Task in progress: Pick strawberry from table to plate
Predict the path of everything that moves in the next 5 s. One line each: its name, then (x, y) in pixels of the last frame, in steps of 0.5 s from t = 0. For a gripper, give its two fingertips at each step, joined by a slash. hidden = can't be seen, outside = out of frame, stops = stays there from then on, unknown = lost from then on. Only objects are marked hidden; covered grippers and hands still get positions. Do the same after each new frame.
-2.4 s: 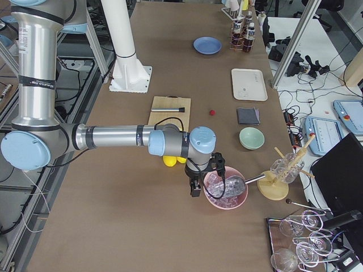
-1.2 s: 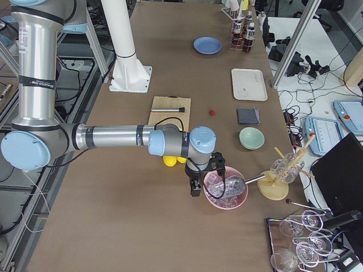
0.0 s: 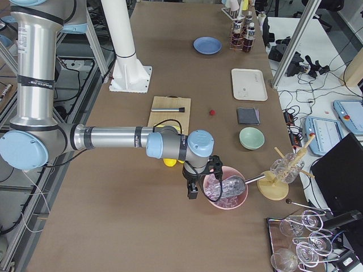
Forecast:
robot's left gripper: outside outside outside outside outside outside/(212, 1) (213, 16)/(212, 19) (211, 33)/(209, 36) (210, 37)/(209, 39) stops
robot's right gripper: (188, 176)/(190, 195) (187, 175)/(190, 195) (188, 175)/(190, 194) (188, 172)/(190, 192) (191, 161)/(194, 181) (205, 150)/(210, 169) (210, 137)/(214, 153) (210, 133)/(213, 148) stops

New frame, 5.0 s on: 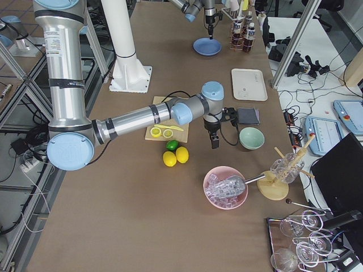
blue plate: (207, 46) (211, 47) (214, 53) (217, 61) (213, 69) (209, 77) stops
robot's left gripper: (211, 39)/(211, 40) (212, 40)/(212, 40) (217, 42)/(217, 42) (216, 54)/(216, 54) (212, 64)/(212, 64) (209, 67)/(209, 67) (208, 64)/(208, 67) (213, 47)/(212, 51) (217, 21)/(214, 25) (217, 1)/(214, 5) outside/(212, 0)
robot's right gripper: (210, 133)/(214, 148) (210, 133)/(214, 148) (210, 134)/(214, 148) (210, 134)/(214, 148) (209, 134)/(213, 149) (209, 134)/(213, 149) (210, 133)/(213, 148) (213, 121)/(215, 135) (211, 104)/(212, 116) (211, 100)/(212, 111) (214, 107)/(216, 117)

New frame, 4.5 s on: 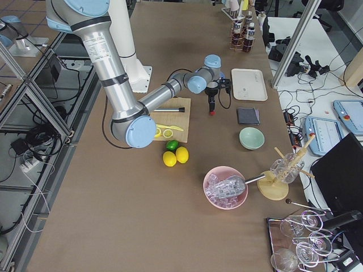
red strawberry: (212, 113) (212, 113) (212, 113) (212, 110) (212, 108) (212, 88) (209, 78) (207, 75) (207, 77) stops
robot's left gripper: (217, 2)/(214, 6) outside/(212, 1) outside/(212, 0) outside/(212, 0) outside outside/(213, 0) outside stops
robot's right gripper: (210, 100)/(211, 111) (214, 107)/(216, 117) (213, 108)/(215, 117) (213, 109)/(214, 117) (214, 108)/(214, 111) (215, 89)/(215, 92) (210, 76)/(209, 80) (208, 74)/(207, 77) (208, 77)/(208, 80) stops

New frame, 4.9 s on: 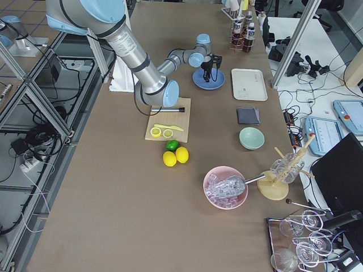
robot's right gripper: (209, 79)/(208, 82) (209, 76)/(208, 82) (217, 71)/(215, 80) (223, 81)/(224, 91) (224, 93)/(226, 105) (221, 127)/(225, 142) (202, 163)/(206, 182) (189, 177)/(190, 196) (187, 179)/(187, 199) stops

